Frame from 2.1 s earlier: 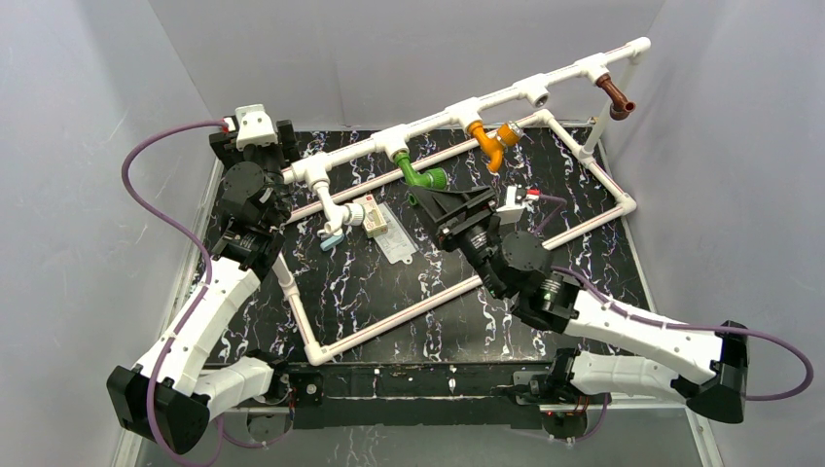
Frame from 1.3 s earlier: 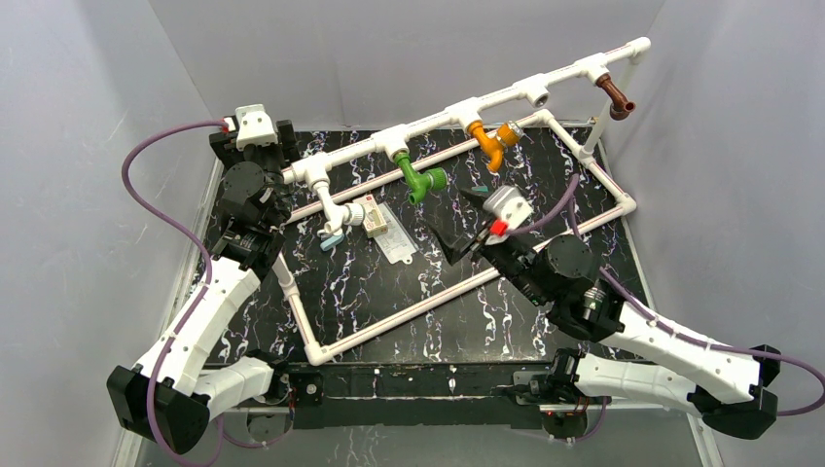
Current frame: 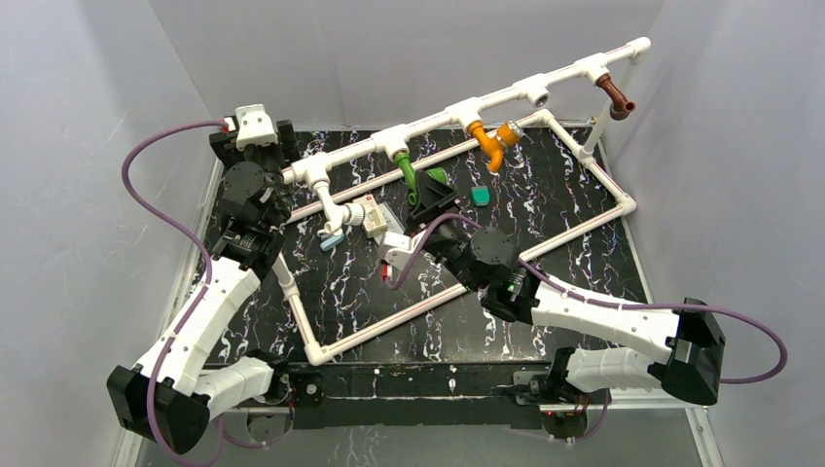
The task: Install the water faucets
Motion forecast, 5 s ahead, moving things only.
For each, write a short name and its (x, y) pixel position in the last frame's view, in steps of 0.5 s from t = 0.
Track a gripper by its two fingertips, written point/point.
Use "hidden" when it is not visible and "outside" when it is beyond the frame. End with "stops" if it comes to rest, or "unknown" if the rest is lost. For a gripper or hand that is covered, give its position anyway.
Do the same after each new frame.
right gripper: (416, 191)/(420, 172) (415, 190)/(423, 173) (411, 188)/(428, 180) (406, 183)/(423, 188) (407, 178)/(416, 190) (409, 175)/(414, 192) (414, 174)/(415, 195) (421, 176)/(420, 201) (424, 190)/(432, 197) (427, 206)/(448, 186) (436, 215)/(453, 179)

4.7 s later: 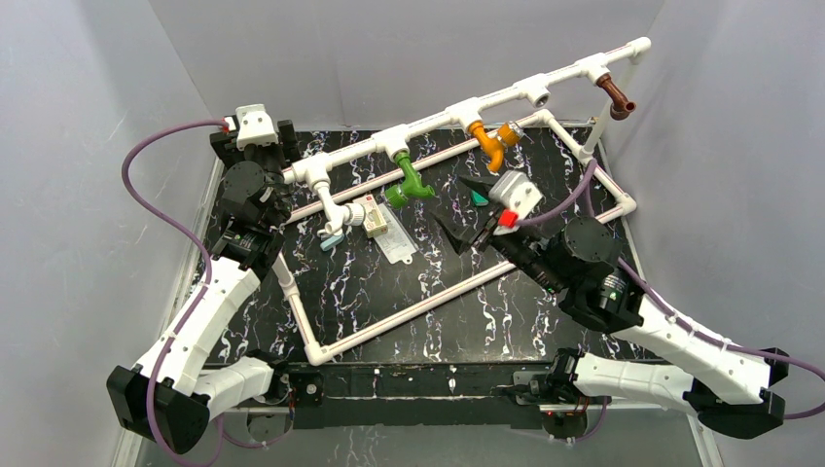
right gripper: (432, 213)/(458, 177) (440, 217)/(449, 181) (415, 204)/(414, 174) (408, 195)/(405, 172) (409, 193)/(409, 172) (409, 189)/(416, 174) (406, 183)/(420, 179) (406, 176)/(417, 185) (412, 172)/(417, 190) (414, 178)/(416, 199) (415, 190)/(426, 197)

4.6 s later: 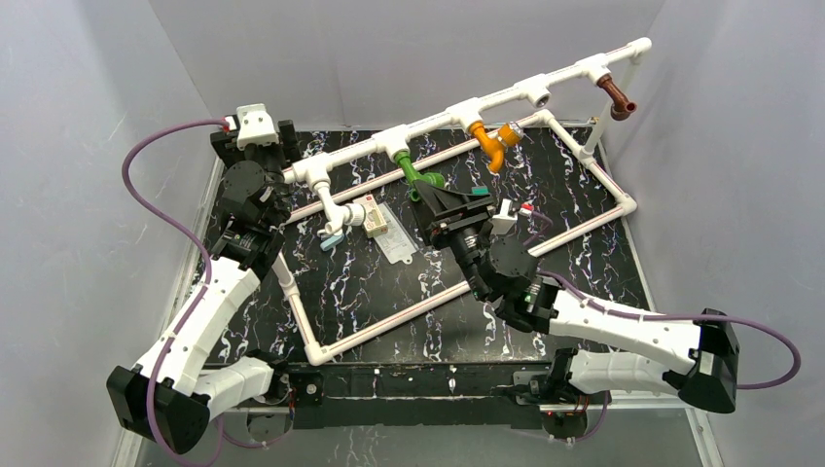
right gripper: (414, 181)/(415, 203) (415, 194)/(431, 195) (417, 207)/(446, 188) (423, 217)/(451, 180) (418, 206)/(438, 176) (414, 195)/(425, 172) (411, 191)/(427, 177) (405, 185)/(425, 188) (408, 177)/(418, 191) (409, 174)/(414, 192) (408, 177)/(412, 195)

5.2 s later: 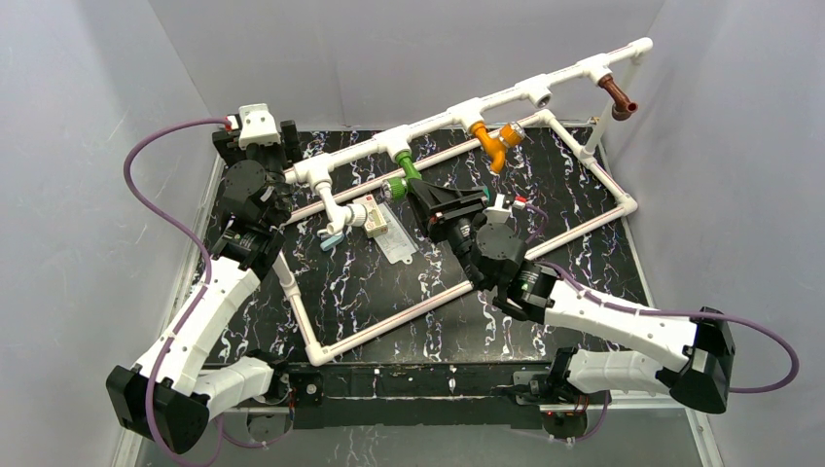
right gripper: (407, 178)/(411, 196) (414, 183)/(411, 205) (414, 206)/(425, 206) (409, 215)/(432, 189) (427, 226)/(435, 184) (422, 209)/(422, 170) (411, 197)/(411, 167) (408, 190)/(413, 170) (409, 184)/(417, 174) (411, 176)/(419, 184) (416, 171)/(419, 189)

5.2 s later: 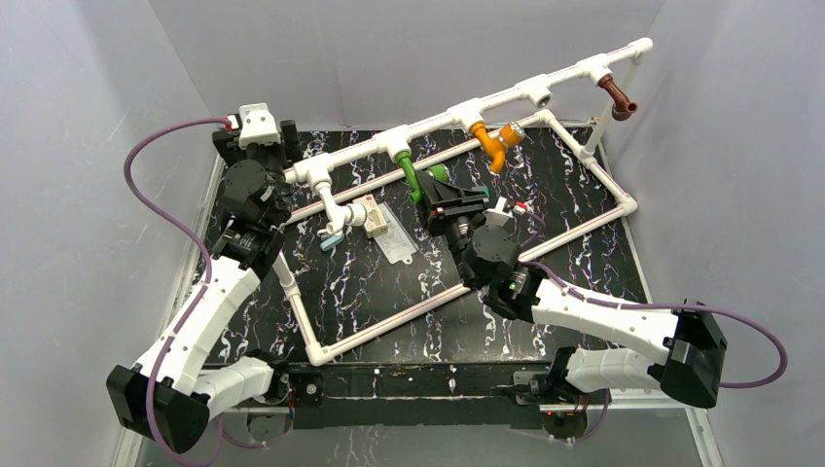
right gripper: (418, 170)/(419, 191) (415, 179)/(414, 204) (420, 189)/(417, 211) (417, 201)/(427, 208) (429, 218)/(453, 191) (441, 228)/(459, 183) (426, 211)/(426, 175) (415, 195)/(420, 171) (412, 192)/(423, 174) (408, 187)/(425, 180) (404, 180)/(420, 186)

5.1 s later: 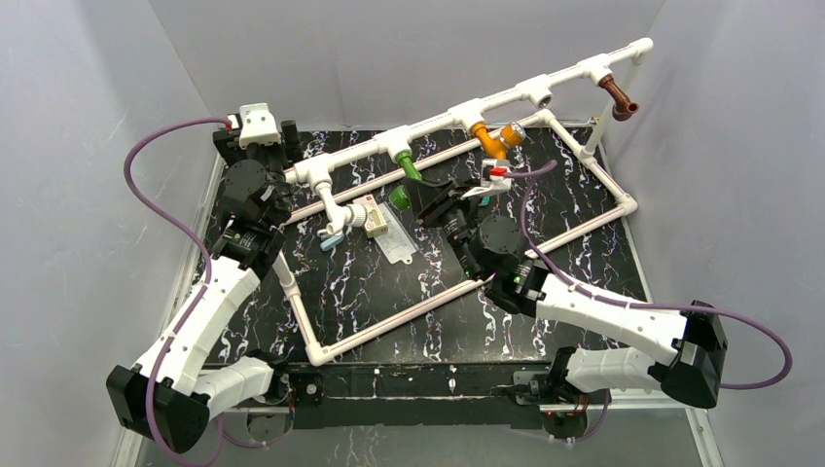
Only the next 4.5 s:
right gripper: (404, 179)/(419, 187) (406, 175)/(416, 190) (407, 174)/(414, 192) (414, 182)/(418, 201) (409, 198)/(431, 196) (431, 214)/(452, 184) (443, 224)/(457, 176) (423, 212)/(423, 172) (410, 198)/(410, 161) (406, 192)/(406, 165)

